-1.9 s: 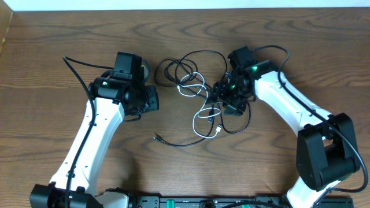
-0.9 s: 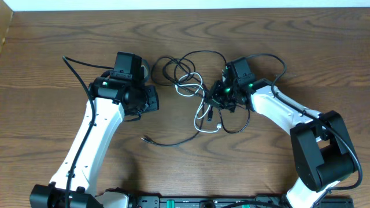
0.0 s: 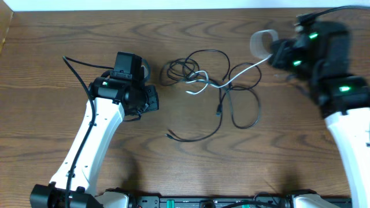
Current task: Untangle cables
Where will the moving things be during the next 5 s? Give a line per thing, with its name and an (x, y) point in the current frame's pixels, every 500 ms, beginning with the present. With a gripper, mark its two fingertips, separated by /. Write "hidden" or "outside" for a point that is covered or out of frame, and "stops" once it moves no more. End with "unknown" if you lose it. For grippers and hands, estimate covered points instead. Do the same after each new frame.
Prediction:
white cable: (232, 74) (301, 55) (313, 64) (318, 81) (319, 95) (314, 98) (307, 101) (305, 101) (305, 101) (328, 86) (362, 69)
short black cable: (239, 92) (279, 81) (284, 79) stops
long black cable: (195, 88) (227, 95) (231, 97) stops
robot's right gripper: (276, 42)/(276, 42) outside outside outside outside outside (326, 81)/(353, 99) (297, 87)/(317, 97) (298, 99)/(302, 101) outside outside

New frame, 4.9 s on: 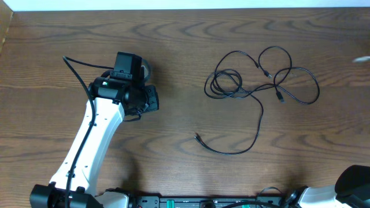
white cable: (363, 60) (356, 106) (352, 106) (350, 114) hidden (350, 114) stops
short black cable: (284, 78) (284, 78) (284, 78) (284, 78) (284, 78) (284, 78) (282, 76) (226, 66) (228, 77) (201, 57) (195, 53)
long black cable: (232, 97) (232, 97) (232, 97) (232, 97) (232, 97) (232, 97) (232, 97) (219, 96) (237, 102) (227, 93) (223, 87)
robot's left gripper: (147, 105)/(158, 102) (147, 105)/(158, 102) (147, 105)/(158, 102) (147, 105)/(158, 102) (142, 105)/(153, 102) (141, 105)/(152, 102) (141, 105)/(152, 102) (141, 105)/(152, 102) (143, 101)/(156, 99) (174, 96)/(192, 97) (184, 90)/(202, 94)
robot's right gripper: outside outside outside (342, 55)/(359, 66) (266, 71)/(288, 75) (239, 90)/(260, 100) (247, 86)/(251, 90) (222, 70)/(222, 70) (235, 51)/(235, 51) (214, 30)/(214, 30) (205, 25)/(205, 25)

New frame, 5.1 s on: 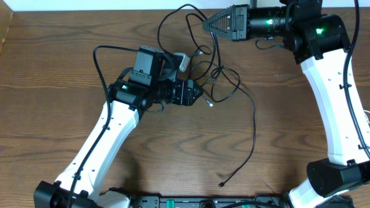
short black cable: (195, 53) (201, 54) (211, 62) (219, 72) (212, 72) (196, 79) (176, 87) (129, 87) (138, 94) (135, 90) (133, 87)
long black cable: (223, 87) (224, 87) (235, 95) (238, 97) (237, 97) (235, 101) (234, 106) (228, 108) stops
robot's left gripper: (185, 87)/(202, 91) (196, 77)/(197, 77) (192, 71)/(205, 74) (203, 80)/(216, 88) (213, 76)/(223, 86) (218, 81)/(219, 82) (160, 64)/(161, 65) (91, 56)/(92, 56) (103, 62)/(104, 62) (100, 58)/(101, 58) (94, 48)/(95, 47)
robot's right gripper: (204, 25)/(204, 25) (209, 25)/(209, 25) (218, 35)/(218, 35) (230, 31)/(230, 31) (225, 37)/(225, 37) (217, 35)/(217, 35) (259, 40)/(275, 43) (238, 57)/(258, 56) (192, 75)/(209, 78) (166, 87)/(183, 95) (167, 80)/(167, 80)

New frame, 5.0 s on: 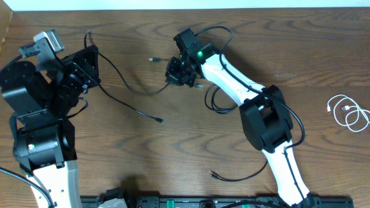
short black cable: (133, 87) (149, 88) (165, 89) (178, 90) (177, 89) (175, 85) (178, 86) (178, 80) stops
robot's left gripper: (94, 48)/(95, 47) (125, 69)/(126, 69) (170, 57)/(171, 57) (164, 58)/(164, 57) (160, 61)/(160, 61) (151, 63)/(151, 62) (145, 65)/(164, 49) (123, 88)/(142, 71) (114, 99)/(134, 82) stops
robot's right gripper: (167, 80)/(167, 80) (180, 69)/(180, 69) (176, 90)/(177, 90) (165, 81)/(167, 80) (166, 84)/(175, 79) (179, 82)/(194, 76) (187, 73)/(205, 67) (179, 81)/(199, 70) (179, 71)/(203, 63) (189, 58)/(212, 49) (177, 74)/(195, 64)

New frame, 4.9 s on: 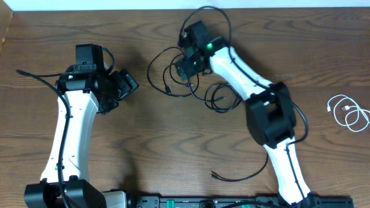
short black cable: (178, 80) (178, 80) (173, 84) (186, 52) (284, 66) (351, 92) (350, 105) stops
robot's left gripper: (114, 101)/(135, 84) (114, 102)/(135, 86) (114, 103)/(135, 86) (114, 102)/(135, 86) (113, 102)/(134, 86) (113, 102)/(134, 87) (113, 103)/(134, 87) (108, 107)/(131, 93) (102, 110)/(126, 96) stops
robot's right gripper: (179, 72)/(198, 62) (182, 73)/(192, 67) (188, 76)/(188, 76) (186, 43)/(186, 43) (292, 38)/(292, 38) outside outside (291, 60)/(315, 65) (227, 88)/(244, 85) (220, 93)/(232, 86) (224, 102)/(233, 98)

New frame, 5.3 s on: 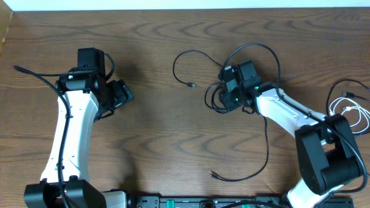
long black cable: (228, 108) (228, 108) (228, 108) (218, 88) (208, 68) (203, 54) (205, 53) (210, 62) (213, 65) (203, 63) (191, 86)
robot's left gripper: (102, 111)/(126, 97) (102, 111)/(126, 97) (102, 111)/(126, 97) (105, 110)/(129, 96) (143, 91)/(163, 81) (183, 75)/(198, 73) (183, 65)/(192, 65) (185, 57)/(186, 57) (142, 79)/(143, 78) (116, 46)/(118, 46) (90, 56)/(92, 55)
robot's right gripper: (220, 99)/(230, 94) (221, 93)/(233, 86) (226, 94)/(232, 91) (218, 70)/(218, 70) (223, 30)/(223, 30) (227, 9)/(227, 9) (241, 3)/(241, 3) (235, 8)/(235, 8) (322, 33)/(322, 33) (361, 41)/(361, 41) outside

